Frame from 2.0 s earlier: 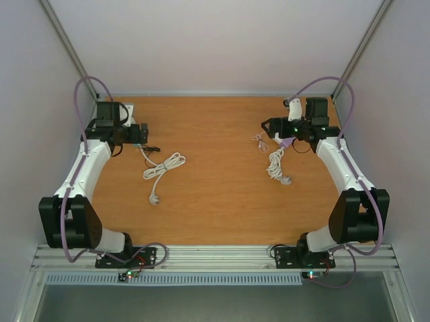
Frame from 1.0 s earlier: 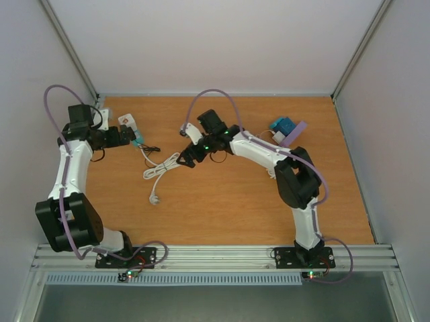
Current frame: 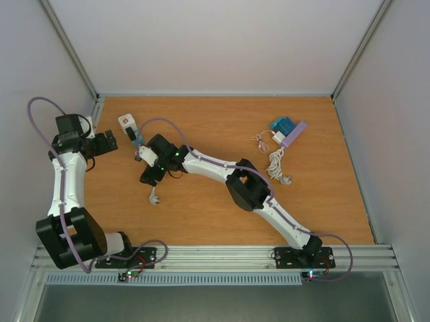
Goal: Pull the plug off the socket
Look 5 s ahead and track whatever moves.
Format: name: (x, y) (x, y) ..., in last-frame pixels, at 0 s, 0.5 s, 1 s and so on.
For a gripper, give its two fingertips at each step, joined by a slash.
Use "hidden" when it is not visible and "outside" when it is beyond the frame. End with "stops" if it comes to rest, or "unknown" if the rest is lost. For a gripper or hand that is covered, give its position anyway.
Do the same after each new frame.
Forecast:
teal power strip: (132, 132) (132, 132) (146, 141) (165, 151) (187, 159) (198, 161) (198, 160) (198, 160) (198, 161) (197, 170) (196, 184)
white cube plug: (127, 123) (127, 123) (140, 134) (161, 145) (184, 152) (196, 154) (196, 154) (196, 154) (196, 155) (195, 164) (195, 179)
black power adapter: (131, 134) (131, 134) (146, 143) (169, 153) (195, 159) (207, 160) (208, 160) (208, 160) (208, 161) (208, 169) (208, 183)
robot's left gripper: (90, 148)/(115, 140) (89, 149)/(114, 140) (89, 146)/(114, 138) (99, 143)/(124, 139) (127, 145)/(141, 146) (148, 144)/(158, 144) (159, 142)/(168, 142) (168, 147)/(177, 147) (174, 148)/(182, 148) (175, 154)/(182, 155) (172, 172)/(179, 173)
robot's right gripper: (142, 184)/(146, 165) (148, 179)/(150, 169) (168, 189)/(169, 180) (198, 197)/(198, 188) (227, 195)/(227, 186) (237, 181)/(238, 170) (219, 162)/(222, 146) (210, 169)/(212, 154) (208, 171)/(208, 159) (207, 175)/(207, 165) (209, 192)/(207, 181)

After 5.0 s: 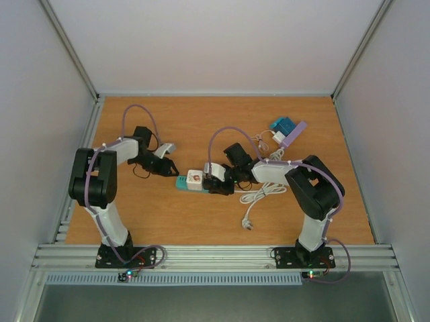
white cube plug: (195, 180) (195, 182) (196, 182) (196, 182) (196, 183) (195, 184) (195, 184) (195, 183) (186, 163) (172, 132) (147, 117)
robot's left gripper: (172, 173)/(178, 174) (168, 163)/(181, 172) (170, 142)/(179, 162) (187, 160)/(187, 184) (193, 173)/(190, 195) (196, 176)/(194, 191) (195, 176)/(194, 191) (196, 174)/(194, 189) (183, 156)/(186, 171) (166, 127)/(174, 135) (138, 116)/(147, 114)
robot's right gripper: (209, 193)/(207, 182) (210, 197)/(208, 181) (208, 193)/(206, 178) (207, 191)/(206, 184) (207, 190)/(206, 185) (207, 191)/(206, 186) (207, 192)/(206, 186) (207, 192)/(206, 187) (208, 194)/(206, 186) (207, 196)/(205, 178) (202, 187)/(201, 165)

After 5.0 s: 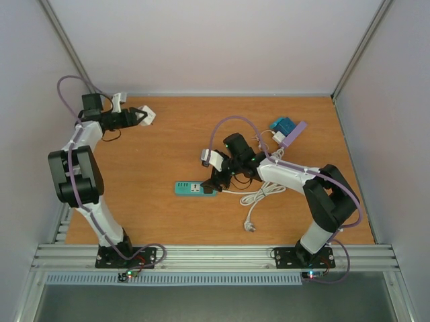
white cube plug: (145, 115) (133, 119) (132, 121) (129, 123) (124, 124) stops
robot's left gripper: (137, 116)/(146, 114) (124, 121)/(133, 117) (124, 124)/(133, 120) (120, 125)/(132, 120) (115, 128)/(131, 123) (108, 115)/(127, 115) (138, 134)/(152, 147) (175, 166)/(179, 178) (187, 172)/(191, 185) (191, 177)/(195, 188) (191, 178)/(194, 188)
robot's right gripper: (202, 187)/(201, 165) (203, 187)/(203, 164) (203, 186)/(205, 163) (205, 185)/(207, 163) (206, 186)/(207, 163) (207, 189)/(207, 167) (209, 194)/(207, 177) (208, 195)/(206, 181) (206, 193)/(205, 185) stops

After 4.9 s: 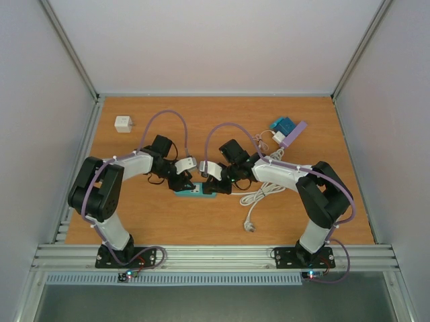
black power adapter: (208, 188) (206, 184) (208, 165) (205, 139) (203, 129) (203, 128) (194, 123) (171, 116) (162, 118) (159, 122) (159, 123)
robot's left gripper: (191, 178)/(194, 188) (191, 178)/(194, 189) (189, 165)/(195, 179) (190, 137)/(199, 156) (197, 129)/(207, 145) (198, 128)/(204, 137) (189, 120)/(196, 128) (165, 116)/(173, 120) (155, 118)/(163, 120) (152, 124)/(163, 127) (142, 121)/(160, 128)
robot's right gripper: (204, 192)/(203, 186) (203, 188)/(202, 183) (205, 169)/(205, 164) (205, 137)/(206, 133) (201, 131)/(202, 129) (201, 131)/(202, 129) (205, 130)/(210, 123) (215, 128)/(221, 119) (222, 138)/(229, 126) (232, 146)/(240, 135) (247, 155)/(254, 143)

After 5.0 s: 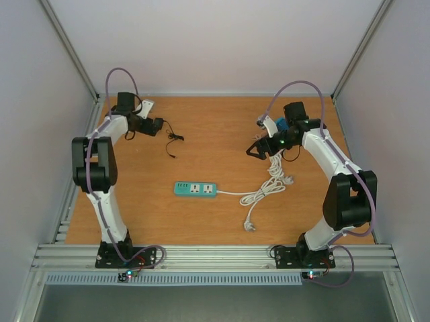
teal power strip: (196, 189) (196, 189) (196, 189) (201, 190) (209, 190) (219, 190) (227, 192) (232, 193) (237, 196) (247, 203) (250, 201)
robot's left gripper: (142, 122)/(159, 128) (147, 119)/(164, 128) (167, 137)/(178, 149) (176, 160)/(183, 174) (181, 171)/(185, 186) (199, 177)/(198, 188) (205, 191)/(202, 203) (210, 178)/(207, 196) (224, 190)/(218, 207) (237, 198)/(231, 215) (224, 174)/(225, 195)
robot's right gripper: (247, 154)/(254, 142) (249, 180)/(253, 167) (252, 196)/(256, 184) (256, 206)/(260, 193) (264, 210)/(267, 197) (273, 212)/(275, 199) (282, 212)/(285, 199) (286, 211)/(289, 199) (292, 210)/(295, 198) (301, 209)/(304, 197) (301, 176)/(309, 166)

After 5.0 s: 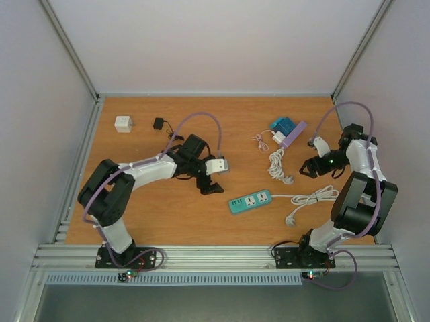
purple power strip: (294, 134) (294, 134) (293, 134) (291, 134) (287, 133) (277, 132) (273, 131) (272, 131) (267, 136) (245, 143) (226, 151)
blue cube plug: (283, 125) (283, 125) (283, 125) (281, 125) (277, 124) (268, 122) (264, 121) (264, 122) (262, 125) (244, 130) (226, 138)
small white charger: (278, 138) (278, 138) (278, 138) (276, 136) (271, 134) (261, 132) (257, 131) (257, 131) (252, 132) (231, 136) (213, 143)
robot's left gripper: (221, 171)/(223, 192) (210, 156)/(218, 176) (211, 154)/(220, 172) (212, 153)/(221, 171) (215, 149)/(225, 167) (224, 144)/(237, 156) (240, 147)/(257, 156) (242, 149)/(259, 156) (237, 149)/(247, 156) (210, 152)/(217, 159) (186, 157)/(191, 165)
robot's right gripper: (300, 171)/(310, 162) (300, 137)/(311, 142) (290, 135)/(300, 144) (283, 135)/(289, 143) (268, 136)/(274, 144) (253, 135)/(258, 143) (262, 133)/(268, 142) (281, 133)/(287, 141) (283, 130)/(290, 137) (279, 132)/(286, 137) (261, 137)/(267, 140)

